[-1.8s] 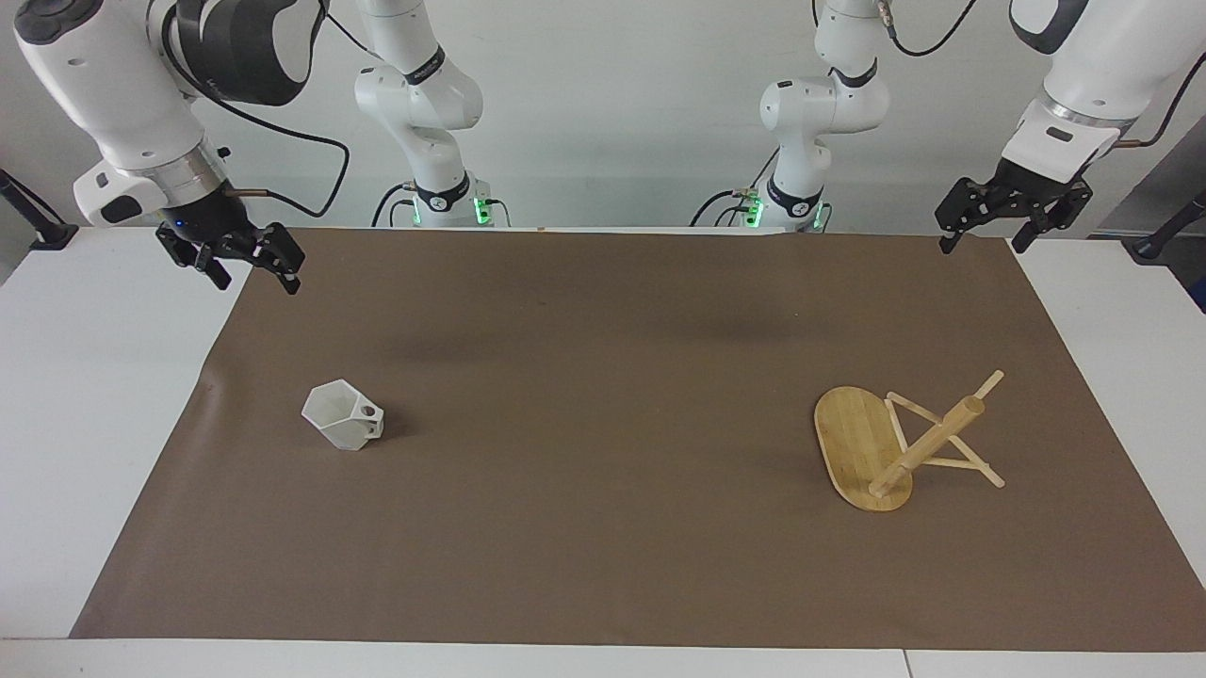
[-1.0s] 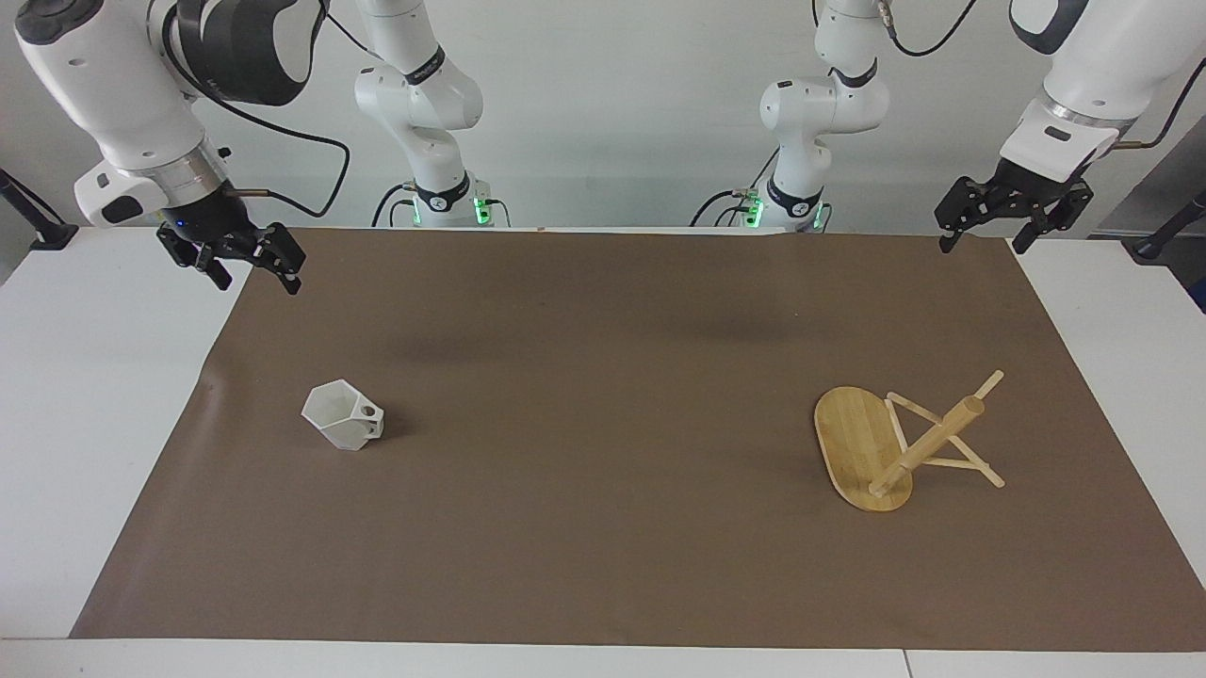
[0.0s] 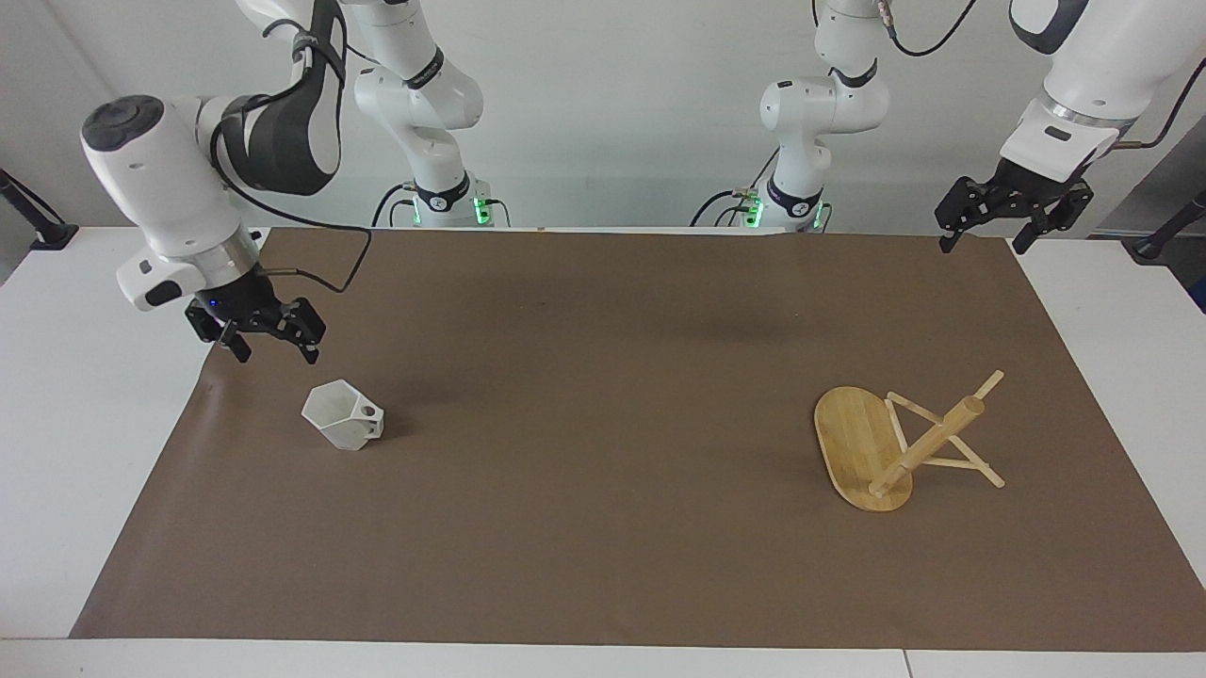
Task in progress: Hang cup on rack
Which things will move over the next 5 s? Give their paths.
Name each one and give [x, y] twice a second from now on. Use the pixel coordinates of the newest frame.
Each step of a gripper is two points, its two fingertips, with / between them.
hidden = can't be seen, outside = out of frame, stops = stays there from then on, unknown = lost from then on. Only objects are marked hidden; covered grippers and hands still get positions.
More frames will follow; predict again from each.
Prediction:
white faceted cup: [343, 414] [343, 414] [343, 414] [343, 414] [343, 414] [337, 416] [336, 411] [339, 393] [385, 345] [494, 298] [621, 271]
robot's right gripper: [247, 356]/[311, 357] [272, 399]/[331, 400] [278, 409]/[337, 406] [276, 414]/[333, 412] [285, 420]/[326, 418] [304, 421]/[310, 421] [305, 421]/[309, 421] [305, 402]/[309, 402] [332, 352]/[337, 351] [467, 302]/[470, 300] [588, 285]/[591, 283]

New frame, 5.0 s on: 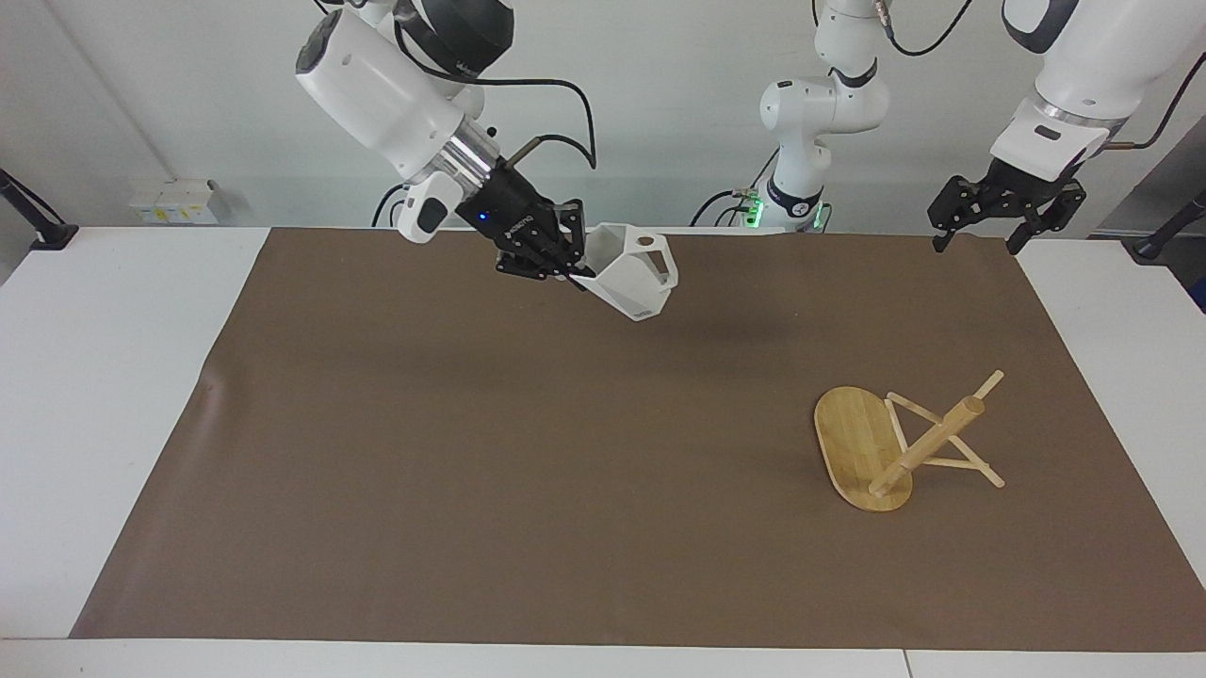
white faceted cup: [626, 271] [717, 298] [750, 281] [770, 268] stops
robot's left gripper: [942, 246]/[1012, 247] [930, 246]/[1000, 248] [917, 253]/[985, 255] [897, 257]/[961, 262] [872, 263]/[926, 271] [859, 259]/[909, 276] [843, 252]/[897, 289] [835, 266]/[884, 315] [800, 280]/[835, 334] [790, 292]/[817, 348] [785, 282]/[809, 340]
robot's right gripper: [592, 286]/[596, 284] [680, 314]/[684, 312] [727, 282]/[729, 280] stops

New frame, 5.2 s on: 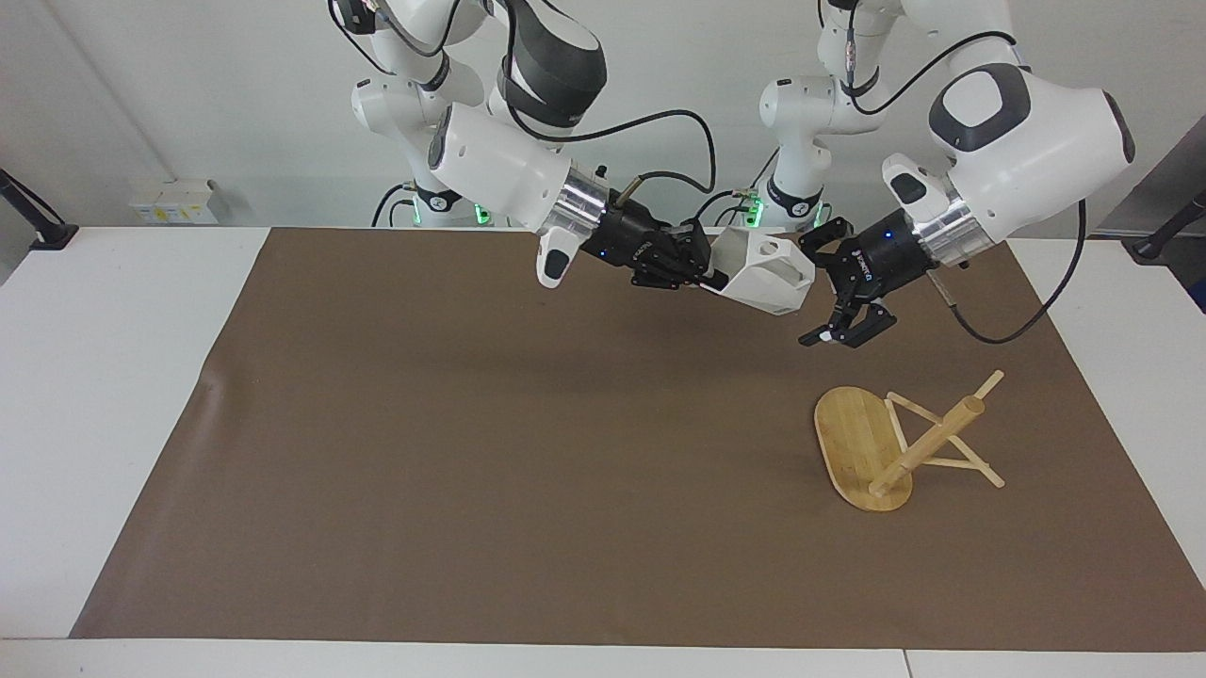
white faceted cup: [759, 273] [759, 271] [763, 271] [763, 271] [763, 271] [763, 271] [762, 270] [761, 269] [761, 269] [770, 283] [785, 306]
robot's left gripper: [782, 283]/[804, 341] [781, 280]/[802, 339] [785, 278]/[805, 336] [784, 272]/[803, 329] [775, 266]/[794, 323] [772, 264]/[791, 322] [766, 272]/[779, 315] [766, 272]/[779, 315] [766, 273]/[780, 316] [770, 276]/[784, 319] [787, 302]/[808, 342]
robot's right gripper: [722, 287]/[725, 285] [721, 285]/[724, 283] [724, 285]/[727, 283] [725, 286]/[728, 284] [725, 286]/[728, 284] [725, 286]/[728, 284] [724, 286]/[727, 284] [723, 286]/[726, 285] [722, 287]/[730, 283] [697, 294]/[740, 268] [689, 295]/[735, 265]

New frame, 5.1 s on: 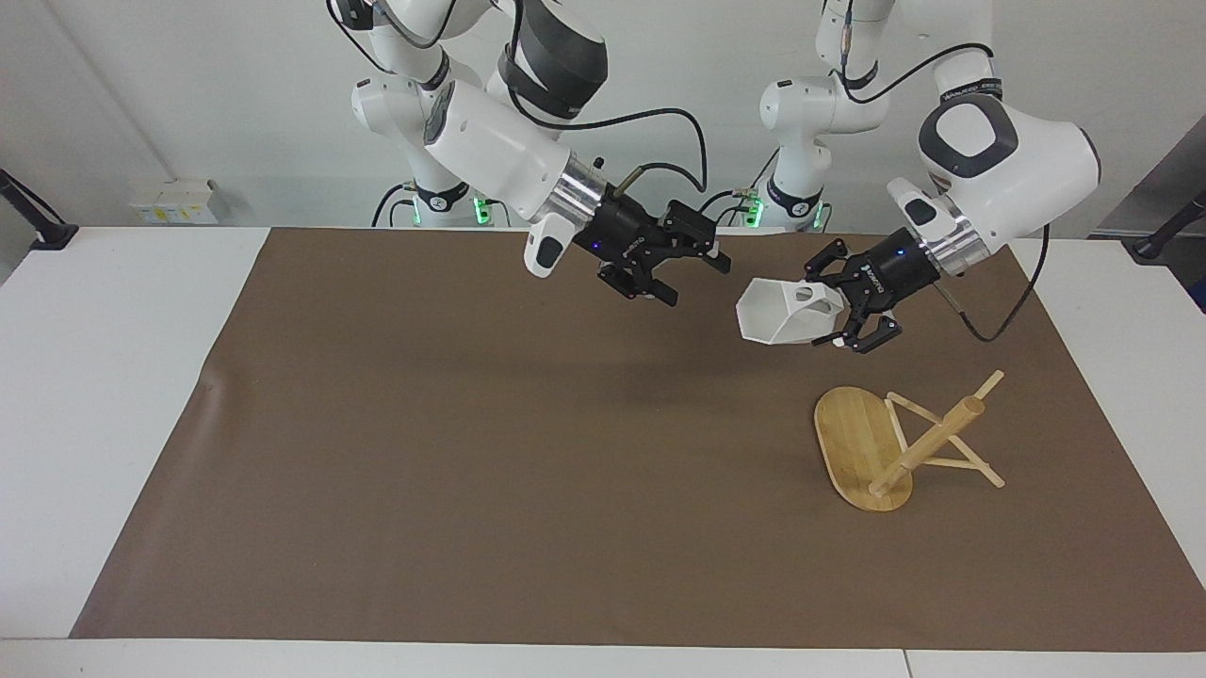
white faceted cup: [788, 311] [814, 353] [831, 375] [832, 386] [840, 399] [850, 411] [860, 417] [870, 420] [885, 424] stops
robot's left gripper: [791, 308]/[814, 347] [814, 344]/[848, 377] [828, 366]/[869, 392] [829, 372]/[872, 396] [827, 384]/[871, 406] [837, 399]/[882, 418] [839, 401]/[885, 419] [846, 403]/[892, 420] stops
robot's right gripper: [677, 299]/[726, 268] [525, 352]/[586, 331] [342, 392]/[410, 369] [240, 338]/[308, 325] [271, 294]/[332, 297] [332, 265]/[395, 268] [355, 259]/[418, 264] [334, 263]/[396, 268] [323, 265]/[385, 270] [323, 265]/[385, 270] [298, 266]/[359, 272]

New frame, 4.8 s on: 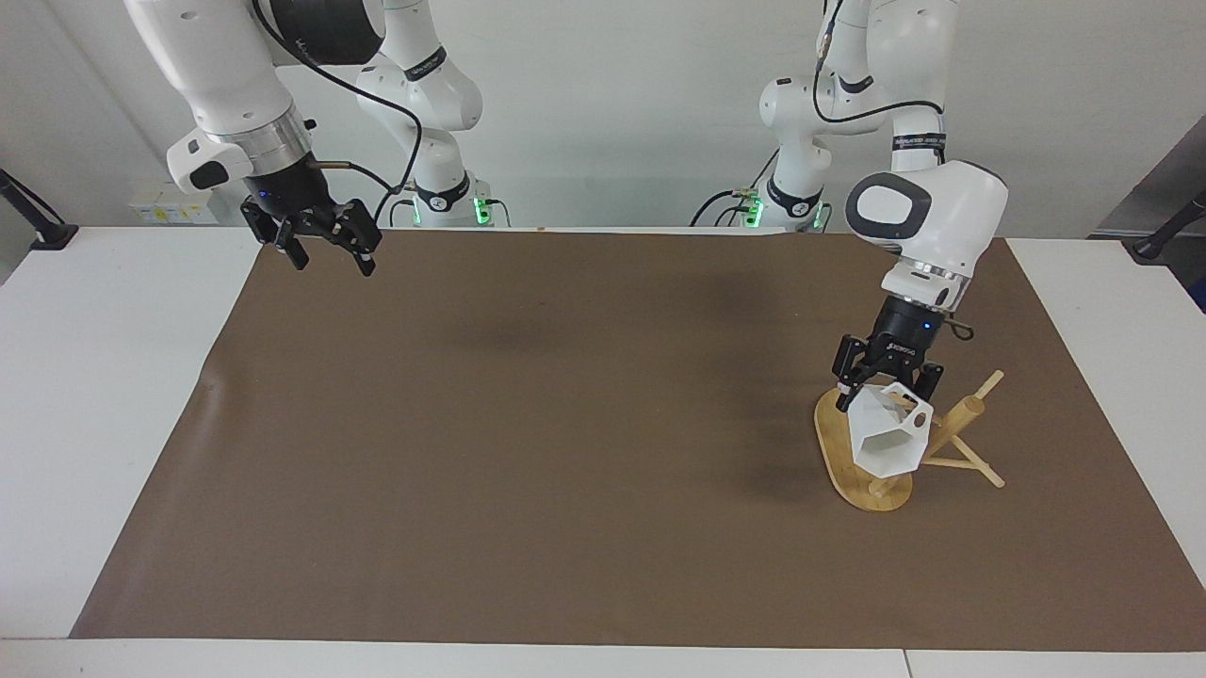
robot's left gripper: [846, 411]/[886, 423] [843, 411]/[880, 421] [845, 411]/[879, 420] [856, 412]/[888, 420] [856, 404]/[909, 418] [901, 371]/[964, 389] [936, 313]/[1007, 324] [925, 276]/[1000, 282] [930, 277]/[1003, 281] [933, 277]/[1006, 280] [947, 270]/[1018, 270]
robot's right gripper: [306, 265]/[367, 271] [285, 267]/[347, 273] [242, 271]/[310, 276] [255, 271]/[321, 275] stops

